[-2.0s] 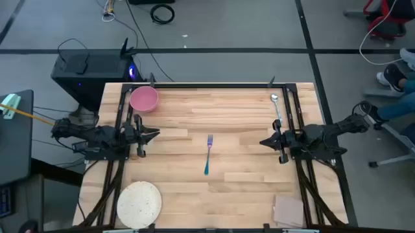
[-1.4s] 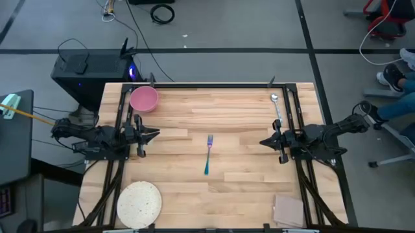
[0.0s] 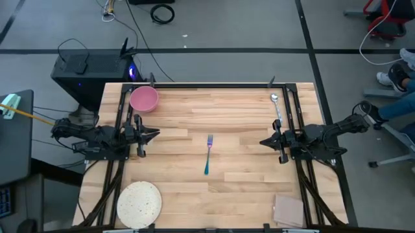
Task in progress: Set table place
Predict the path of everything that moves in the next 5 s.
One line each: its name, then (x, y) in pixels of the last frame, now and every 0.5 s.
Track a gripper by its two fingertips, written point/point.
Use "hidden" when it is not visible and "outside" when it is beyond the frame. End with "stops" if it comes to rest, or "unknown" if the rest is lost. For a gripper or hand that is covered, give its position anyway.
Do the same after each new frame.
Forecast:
robot's left gripper: (160, 131)/(160, 133) (160, 131)/(160, 133) (160, 131)/(160, 132) (151, 115)/(152, 116) (148, 109)/(148, 109) (150, 104)/(150, 104) (148, 100)/(150, 101) (153, 103)/(159, 104) (154, 104)/(160, 106) (155, 106)/(160, 108) (156, 109)/(157, 109)

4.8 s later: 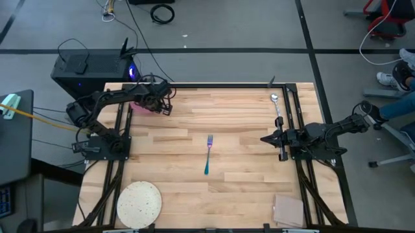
pink bowl: (143, 100) (141, 104) (154, 118) (151, 149) (148, 177) (141, 193) (135, 198) (130, 200) (136, 198) (141, 196) (144, 195)
white speckled plate: (139, 205) (139, 205) (139, 205) (139, 205) (139, 205) (139, 205) (139, 205) (139, 205) (146, 202) stops
robot's left gripper: (156, 108)/(158, 109) (155, 111)/(155, 111) (167, 129)/(167, 129) (162, 162)/(163, 162) (157, 194)/(157, 195) (146, 210)/(146, 210) (138, 216)/(138, 216) (139, 216)/(139, 216) (144, 212)/(144, 213) (149, 209)/(149, 209) (149, 212)/(149, 212)

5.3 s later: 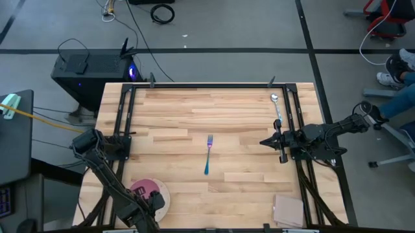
robot's left gripper: (150, 212)/(150, 213) (149, 211)/(151, 215) (149, 209)/(152, 217) (155, 203)/(158, 211) (172, 180)/(174, 188) (181, 161)/(184, 169) (182, 154)/(186, 162) stops
robot's right gripper: (260, 143)/(260, 143) (260, 143)/(260, 143) (260, 143)/(260, 143) (261, 136)/(261, 136) (264, 118)/(264, 118) (277, 104)/(277, 104) (278, 104)/(279, 104) (273, 106)/(277, 105) (272, 104)/(277, 104) (277, 115)/(281, 114) (279, 119)/(283, 118)

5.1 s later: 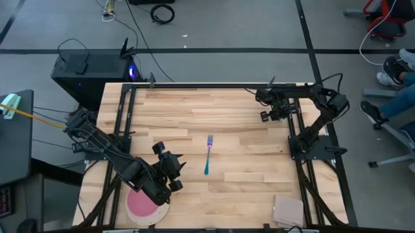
metal spoon with pale handle: (277, 108) (277, 108) (277, 108) (273, 108) (260, 107) (248, 108) (241, 111) (235, 113) stops
robot's left gripper: (183, 155)/(186, 162) (183, 156)/(186, 163) (183, 156)/(186, 163) (183, 156)/(186, 163) (183, 156)/(186, 162) (183, 155)/(187, 161) (199, 140)/(203, 145) (221, 128)/(225, 132) (232, 118)/(235, 122) (233, 113)/(237, 115) (234, 115)/(237, 118)
robot's right gripper: (278, 120)/(283, 118) (277, 121)/(279, 120) (278, 122)/(278, 122) (273, 121)/(274, 120) (267, 118)/(267, 118) (250, 125)/(250, 124) (241, 128)/(242, 127) stops

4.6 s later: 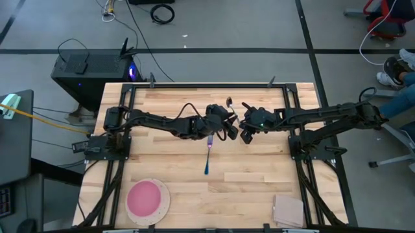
metal spoon with pale handle: (235, 113) (234, 113) (234, 113) (234, 113) (234, 113) (235, 113) (235, 114) (235, 115) (232, 116) (222, 118) (203, 130)
robot's left gripper: (233, 113)/(237, 115) (234, 115)/(236, 117) (234, 117)/(236, 119) (232, 115)/(235, 117) (234, 114)/(236, 116) (235, 113)/(237, 114) (236, 111)/(237, 112) (236, 111)/(237, 112) (236, 111)/(237, 112) (233, 113)/(234, 113) (208, 125)/(209, 126)

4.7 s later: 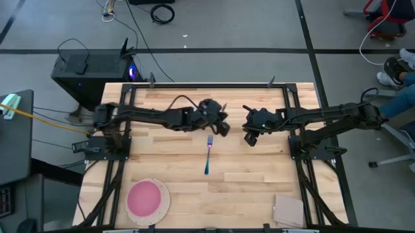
metal spoon with pale handle: (217, 119) (194, 137) (170, 155) (153, 172) (143, 188) (134, 203) (133, 206) stops
robot's left gripper: (227, 115)/(228, 115) (197, 131)/(197, 132) (172, 150)/(173, 150) (151, 171)/(152, 172) (140, 191)/(140, 192) (137, 199)/(138, 200) (136, 204)/(137, 205) (137, 205)/(138, 207) (138, 207)/(138, 208) (140, 205)/(141, 207) (140, 202)/(143, 207)
robot's right gripper: (244, 130)/(246, 126) (243, 132)/(245, 129) (234, 144)/(233, 141) stops

